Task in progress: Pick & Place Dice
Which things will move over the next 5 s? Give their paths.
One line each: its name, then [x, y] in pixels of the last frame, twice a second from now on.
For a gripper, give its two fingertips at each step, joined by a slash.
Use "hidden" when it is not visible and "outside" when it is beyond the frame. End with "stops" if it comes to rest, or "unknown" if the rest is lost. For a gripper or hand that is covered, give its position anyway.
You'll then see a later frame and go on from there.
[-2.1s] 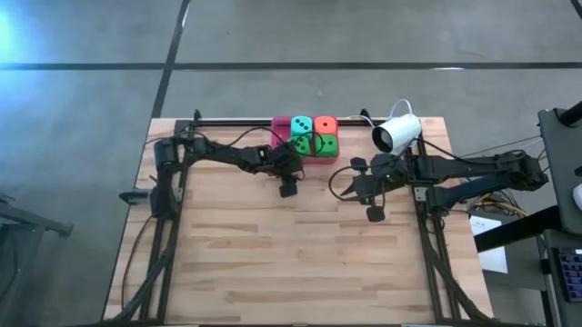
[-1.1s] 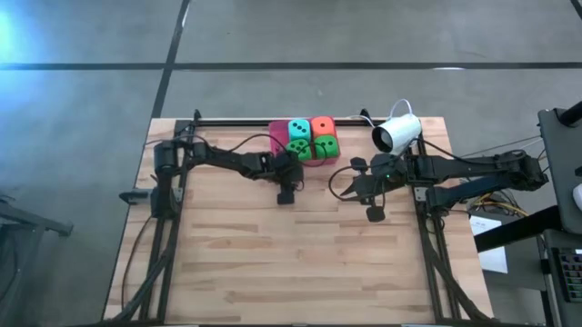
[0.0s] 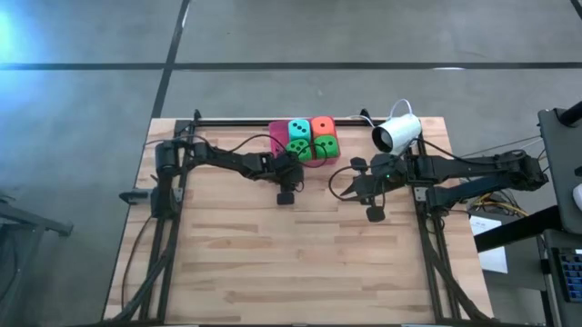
robot's left gripper: [298, 179]/[298, 185] [298, 180]/[298, 182] [300, 176]/[300, 178] [284, 154]/[285, 156] [276, 141]/[278, 146] [275, 141]/[280, 153] [275, 139]/[279, 148] [259, 151]/[259, 151] [234, 164]/[234, 164] [211, 160]/[211, 160] [210, 158]/[210, 158]
robot's right gripper: [342, 201]/[341, 197] [342, 201]/[341, 197] [342, 201]/[341, 197] [342, 201]/[341, 197] [342, 200]/[341, 197] [341, 200]/[340, 197] [341, 200]/[340, 196] [343, 190]/[343, 189] [354, 185]/[354, 185] [387, 179]/[387, 179] [392, 180]/[392, 180]

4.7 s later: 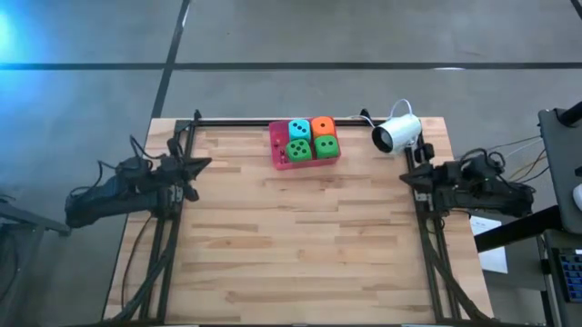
robot's left gripper: [212, 159]/[212, 159] [209, 156]/[209, 157] [211, 158]/[211, 158] [222, 164]/[222, 164] [227, 167]/[227, 167] stops
robot's right gripper: [396, 179]/[396, 179] [394, 179]/[394, 179] [388, 181]/[388, 181] [371, 179]/[371, 179] stops

